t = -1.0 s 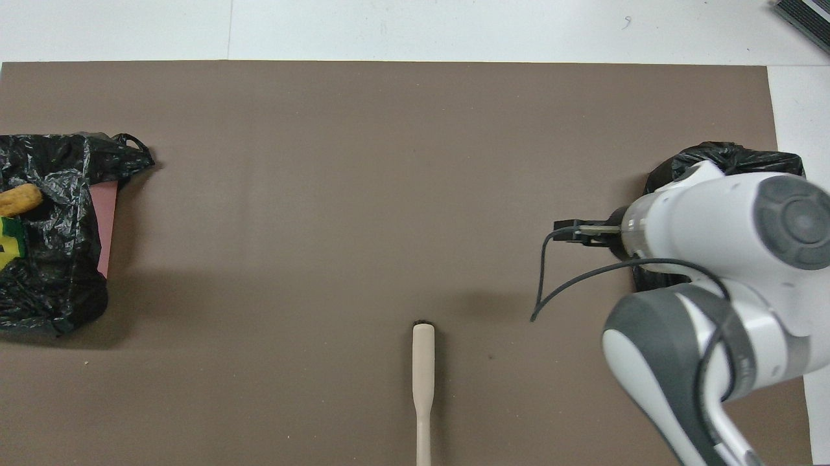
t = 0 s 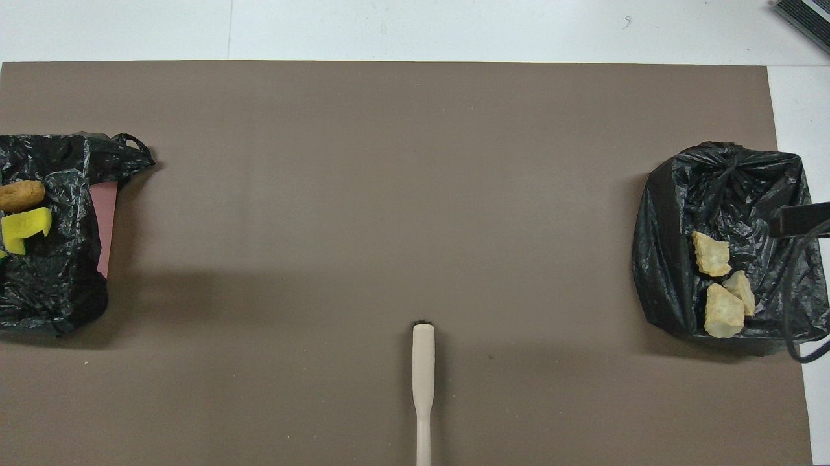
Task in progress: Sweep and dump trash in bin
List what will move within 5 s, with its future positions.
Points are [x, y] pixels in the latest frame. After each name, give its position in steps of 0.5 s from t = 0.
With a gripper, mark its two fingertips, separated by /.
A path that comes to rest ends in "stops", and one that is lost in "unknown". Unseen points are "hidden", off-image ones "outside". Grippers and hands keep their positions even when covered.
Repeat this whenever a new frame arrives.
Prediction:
beige dustpan: hidden [3, 211] [0, 251] [35, 204] [152, 194] [265, 199] [341, 199] [386, 195] [416, 207] [421, 211] [421, 211]
yellow sponge piece: hidden [58, 225] [55, 244] hidden [54, 245] hidden hidden [54, 245] stops
robot's left gripper: outside outside outside outside [74, 248]/[56, 234] [237, 264]/[216, 259] [339, 258]/[320, 258] [399, 247]/[382, 249] [431, 258]/[415, 260] [440, 254]/[396, 259] [382, 221]/[329, 231]

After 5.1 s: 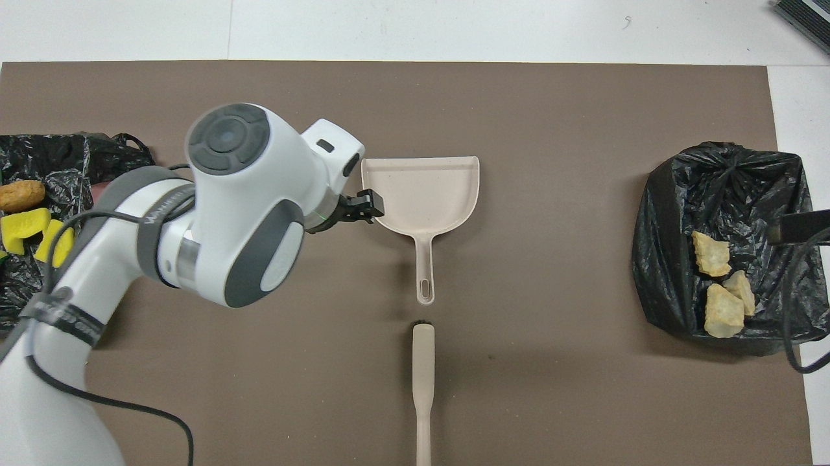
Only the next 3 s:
robot's left gripper: [369, 216]/[316, 226] [271, 188]/[215, 196] [171, 182]/[113, 187] [86, 193]/[22, 191] [34, 200]/outside [46, 232]/outside [68, 232]/outside

